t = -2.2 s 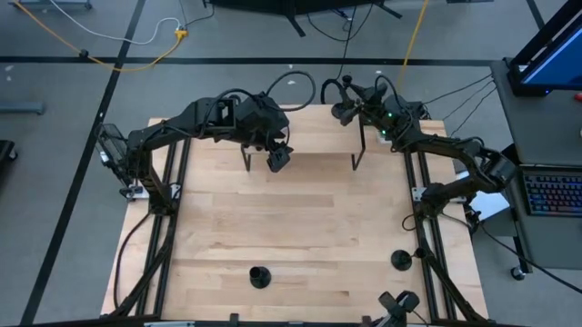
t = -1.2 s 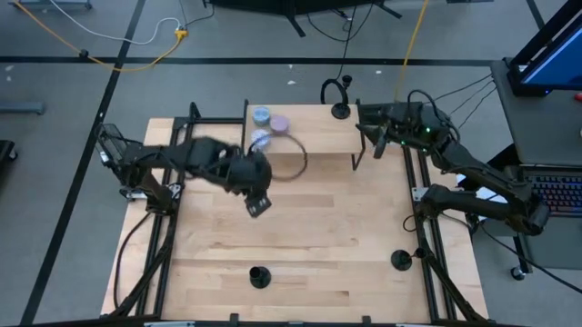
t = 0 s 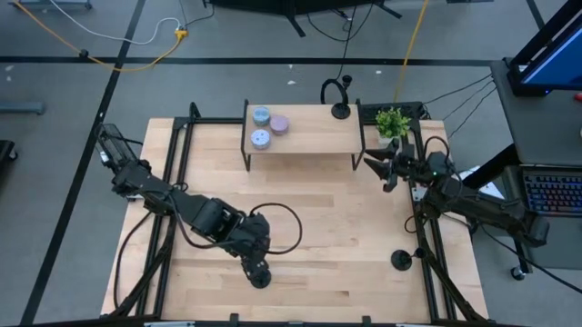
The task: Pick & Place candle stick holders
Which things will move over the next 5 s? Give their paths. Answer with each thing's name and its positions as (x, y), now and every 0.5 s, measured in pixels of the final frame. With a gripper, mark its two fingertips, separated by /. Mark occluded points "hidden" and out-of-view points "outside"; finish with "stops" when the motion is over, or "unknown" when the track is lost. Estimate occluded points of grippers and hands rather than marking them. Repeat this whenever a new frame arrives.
black candlestick holder: (259, 276) (259, 276) (259, 276) (259, 276) (260, 272) (279, 247) (310, 211) (320, 198) (321, 197) stops
robot's left gripper: (251, 248)/(259, 261) (249, 254)/(257, 267) (244, 255)/(252, 268) (248, 256)/(255, 270) (258, 264)/(258, 265) (267, 237)/(267, 237) (301, 197)/(301, 197) (301, 186)/(301, 186) (300, 184)/(301, 184) (305, 184)/(305, 184) (308, 189)/(308, 189)
robot's right gripper: (364, 157)/(365, 150) (362, 160)/(364, 152) (364, 156)/(366, 148) (364, 156)/(366, 149) (363, 157)/(366, 149) (364, 170)/(363, 161) (349, 183)/(347, 172) (324, 186)/(322, 172) (311, 192)/(310, 180) (309, 195)/(307, 183) (311, 195)/(310, 187)

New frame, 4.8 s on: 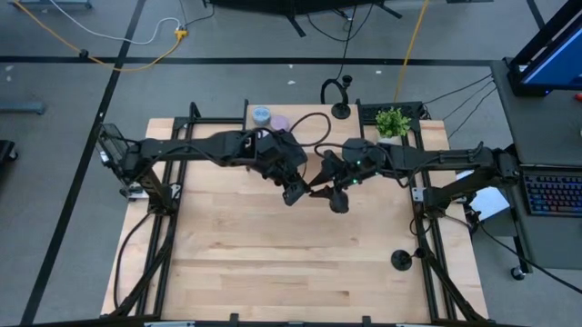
black candlestick holder: (323, 194) (322, 195) (322, 196) (322, 188) (322, 168) (328, 141) (339, 111) (344, 116) stops
robot's left gripper: (308, 187)/(308, 187) (308, 189)/(308, 189) (308, 189)/(308, 189) (305, 179)/(308, 189) (283, 157)/(288, 169) (265, 150)/(273, 163) (267, 161)/(276, 173) (265, 157)/(274, 169) (268, 156)/(277, 167) (268, 156)/(277, 167) (269, 161)/(277, 173)
robot's right gripper: (310, 194)/(309, 186) (311, 194)/(310, 188) (310, 192)/(310, 191) (310, 190)/(310, 190) (312, 180)/(312, 180) (325, 110)/(325, 110) (337, 100)/(337, 100) (342, 106)/(343, 106) (342, 107)/(343, 107) (341, 110)/(343, 108) (344, 110)/(350, 106)

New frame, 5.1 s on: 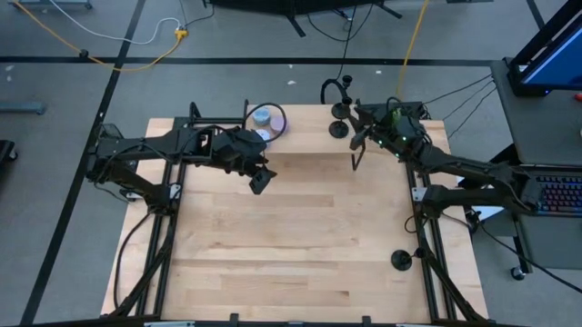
robot's left gripper: (269, 161)/(277, 173) (270, 163)/(277, 175) (286, 179)/(291, 193) (297, 187)/(301, 200) (288, 191)/(289, 205) (251, 196)/(250, 210) (237, 193)/(235, 206) stops
robot's right gripper: (346, 113)/(353, 108) (358, 146)/(361, 140) (366, 185)/(366, 184) (384, 200)/(384, 200) (391, 207)/(391, 207) (398, 227)/(398, 227) (425, 252)/(425, 252) (434, 258)/(437, 257) (422, 251)/(429, 248) stops

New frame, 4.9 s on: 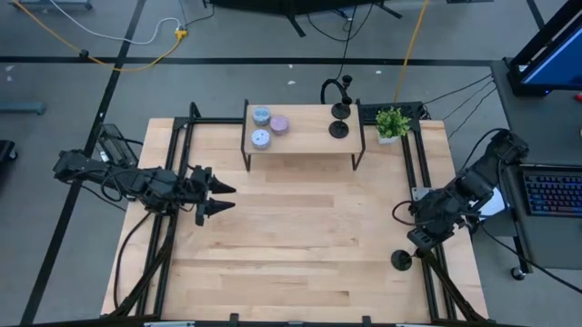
black candlestick holder: (407, 258) (407, 258) (407, 258) (407, 258) (407, 258) (407, 258) (407, 258) (390, 255) (371, 251) (351, 245) (326, 248)
robot's left gripper: (237, 191)/(236, 204) (237, 191)/(236, 204) (237, 191)/(236, 204) (237, 191)/(236, 204) (237, 191)/(236, 204) (237, 191)/(236, 204) (237, 190)/(236, 201) (239, 183)/(237, 194) (249, 184)/(247, 194) (268, 192)/(267, 205) (292, 204)/(292, 220)
robot's right gripper: (424, 252)/(430, 248) (424, 253)/(430, 250) (420, 252)/(425, 249) (419, 254)/(424, 250) (419, 254)/(423, 251) (419, 254)/(420, 253) (418, 255)/(419, 254) (412, 254)/(412, 254) (396, 250)/(396, 250) (374, 239)/(374, 239) (347, 240)/(347, 240)

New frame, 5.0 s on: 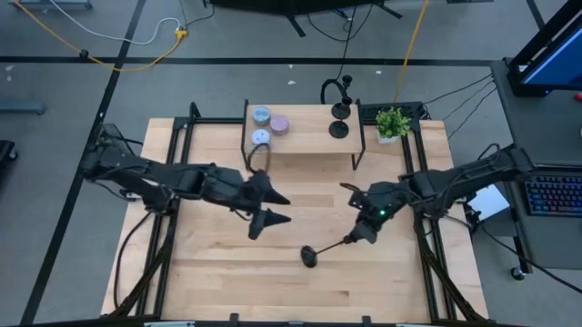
black candlestick holder: (326, 249) (313, 239) (301, 241) (296, 241) (294, 241) (293, 239) (293, 240) (289, 241) (283, 235) (304, 172) (319, 121)
robot's left gripper: (291, 202)/(291, 218) (304, 220)/(303, 235) (314, 226)/(313, 241) (316, 230)/(315, 244) (316, 233)/(316, 243) (315, 239)/(314, 239) (313, 238)/(313, 238) (308, 241)/(308, 241) (299, 238)/(299, 238) (328, 176)/(328, 176) (330, 101)/(330, 101)
robot's right gripper: (348, 240)/(349, 240) (336, 231)/(336, 231) (324, 230)/(324, 230) (320, 230)/(320, 229) (318, 229)/(318, 229) (319, 229)/(319, 229) (319, 230)/(318, 228) (321, 233)/(321, 231) (330, 225)/(329, 224) (356, 207)/(356, 207) (376, 200)/(376, 200)

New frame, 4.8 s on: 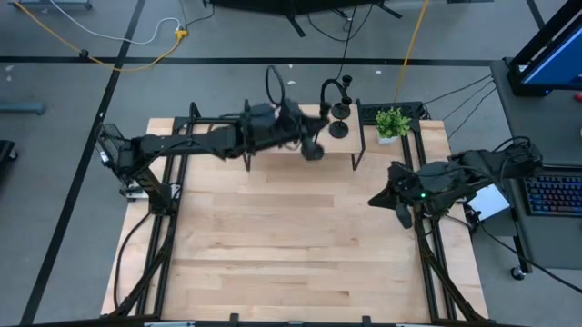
black candlestick holder: (318, 132) (320, 109) (321, 99) (322, 100) stops
robot's left gripper: (329, 122)/(329, 122) (332, 91)/(332, 91) (329, 88)/(329, 88) (330, 90)/(330, 90) (328, 87)/(328, 87) (330, 91)/(330, 91) (329, 91)/(330, 93) (329, 92)/(330, 94) (328, 92)/(331, 96) (326, 90)/(333, 97) (324, 93)/(332, 101)
robot's right gripper: (369, 204)/(369, 204) (380, 202)/(380, 202) (384, 199)/(384, 199) stops

